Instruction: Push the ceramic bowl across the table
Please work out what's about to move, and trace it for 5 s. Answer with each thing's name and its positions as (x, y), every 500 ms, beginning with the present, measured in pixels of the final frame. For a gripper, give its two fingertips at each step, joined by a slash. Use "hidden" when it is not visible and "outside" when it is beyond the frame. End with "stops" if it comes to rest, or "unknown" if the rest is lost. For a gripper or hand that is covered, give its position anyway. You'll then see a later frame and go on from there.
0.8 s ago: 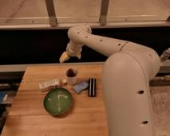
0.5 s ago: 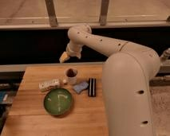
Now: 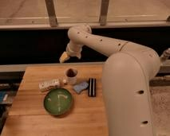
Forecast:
robot's right gripper: (61, 63)/(76, 59) (61, 63)/(76, 59) (63, 63)/(74, 60) (68, 62)/(70, 61) (70, 62)/(71, 61) (79, 71)/(80, 70) (80, 82)/(81, 81) (79, 83)/(80, 83) (76, 90)/(77, 89) (73, 96)/(74, 95) (71, 98)/(72, 98)

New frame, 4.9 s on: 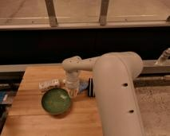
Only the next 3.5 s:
green ceramic bowl: (56, 101) (55, 103) (54, 103) (54, 103) (49, 106) (42, 109) (38, 111) (36, 113)
robot's right gripper: (71, 98)/(72, 98) (71, 98)/(72, 98) (75, 96)/(76, 96) (75, 97)/(76, 97) (67, 99)/(68, 98) (57, 101)/(58, 101) (51, 102)/(52, 102) (50, 100)/(51, 99)

